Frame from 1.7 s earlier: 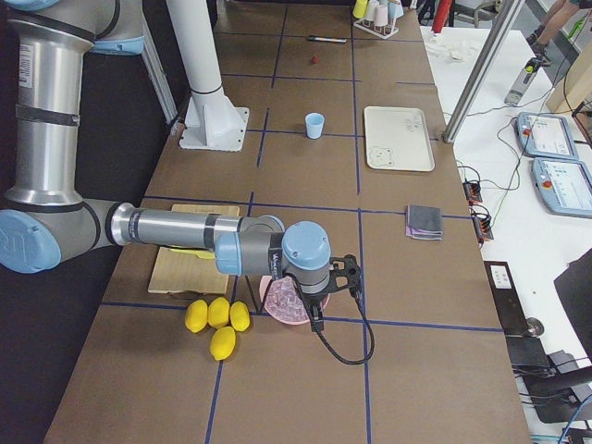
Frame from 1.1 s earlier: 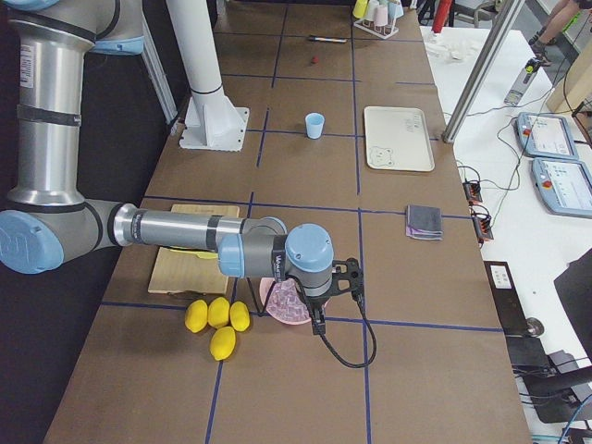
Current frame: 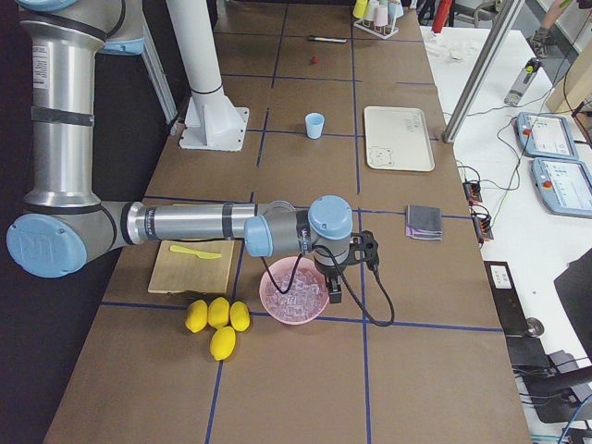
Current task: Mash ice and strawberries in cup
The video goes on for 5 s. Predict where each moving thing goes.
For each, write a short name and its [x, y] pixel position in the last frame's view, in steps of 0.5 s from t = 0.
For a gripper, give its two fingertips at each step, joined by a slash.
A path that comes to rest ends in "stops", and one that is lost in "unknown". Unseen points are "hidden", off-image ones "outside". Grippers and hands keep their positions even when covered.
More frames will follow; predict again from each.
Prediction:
robot's right gripper: [328, 265]/[333, 296] [318, 265]/[325, 292] [312, 267]/[319, 290] [308, 274]/[314, 292] [306, 275]/[310, 287] [304, 275]/[308, 287] [300, 279]/[304, 291] stops

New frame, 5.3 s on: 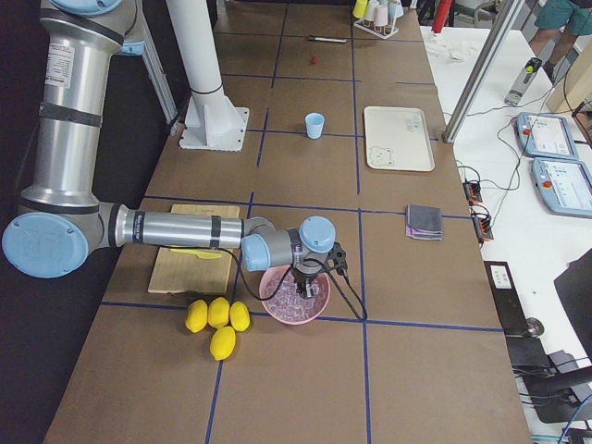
clear ice cube: [306, 296] [321, 274] [335, 250] [335, 192] [335, 134] [328, 120] [321, 114] [314, 109] hidden hidden hidden
robot's right gripper: [297, 281]/[300, 292] [304, 275]/[306, 282] [330, 242]/[333, 248] [359, 181]/[361, 187] [340, 128]/[341, 133] [317, 104]/[318, 107] [314, 105]/[315, 108] [313, 108]/[313, 111] [313, 108]/[314, 115] [315, 105]/[315, 115] [321, 115]/[322, 130]

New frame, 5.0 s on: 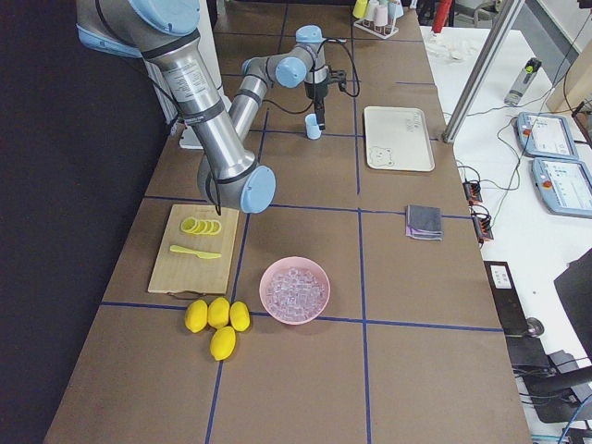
robot's right gripper: [321, 116]/[322, 130] [325, 150]/[332, 165] [323, 197]/[331, 219] [320, 249]/[323, 278] [317, 275]/[315, 304] [303, 285]/[301, 306] [296, 286]/[294, 306] [294, 289]/[293, 305] [293, 291]/[291, 307] stops

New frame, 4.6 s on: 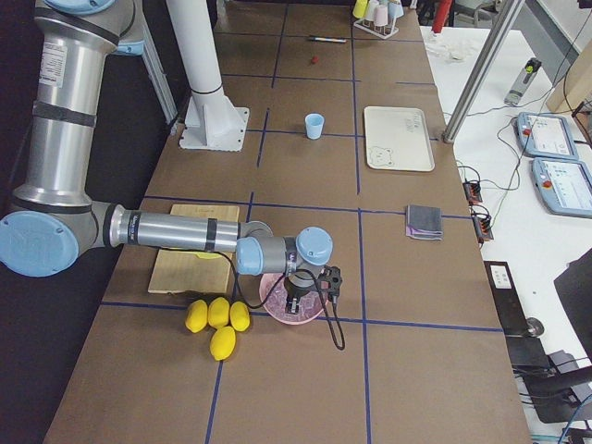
clear ice cube: [291, 311] [295, 306] [300, 299] [326, 259] [325, 196] [323, 132] [316, 114] hidden hidden hidden hidden
robot's right gripper: [291, 294]/[289, 309] [292, 294]/[291, 307] [297, 289]/[296, 296] [323, 252]/[324, 259] [351, 168]/[352, 173] [330, 117]/[330, 121] [312, 110]/[312, 113] [313, 113]/[313, 117] [315, 113]/[315, 120] [318, 105]/[317, 119] [333, 116]/[334, 132]

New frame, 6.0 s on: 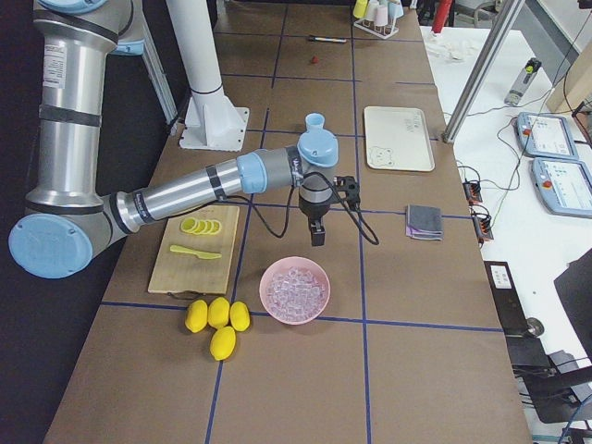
clear ice cube: [286, 298] [286, 298] [286, 298] [286, 298] [286, 298] [286, 298] [287, 294] [288, 290] [300, 261] [323, 205] [335, 153]
robot's right gripper: [311, 217]/[316, 244] [297, 246]/[300, 274] [296, 265]/[296, 293] [289, 266]/[289, 293] [286, 275]/[285, 298] [286, 276]/[285, 296] [286, 278]/[285, 295] [286, 281]/[286, 291] [296, 266]/[296, 273] [331, 214]/[331, 220] [334, 143]/[335, 148]

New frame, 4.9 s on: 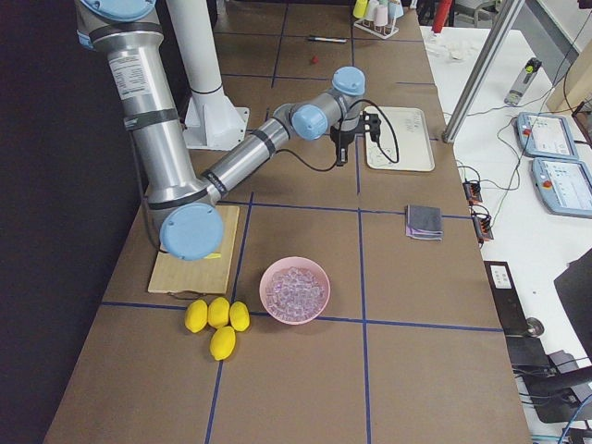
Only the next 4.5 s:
clear ice cube: [340, 165] [322, 121] [316, 117] [314, 117] hidden hidden hidden hidden hidden hidden
robot's left gripper: outside outside outside outside outside outside outside/[331, 5] [324, 22]/[325, 30] [317, 44]/[318, 53] [317, 53]/[319, 62]
robot's right gripper: [339, 160]/[339, 165] [321, 115]/[321, 119] [316, 110]/[316, 114] [315, 114]/[314, 117] [316, 106]/[316, 117] [329, 97]/[329, 112] [355, 122]/[358, 140] [361, 171]/[370, 193] [354, 198]/[363, 223] [351, 202]/[360, 228]

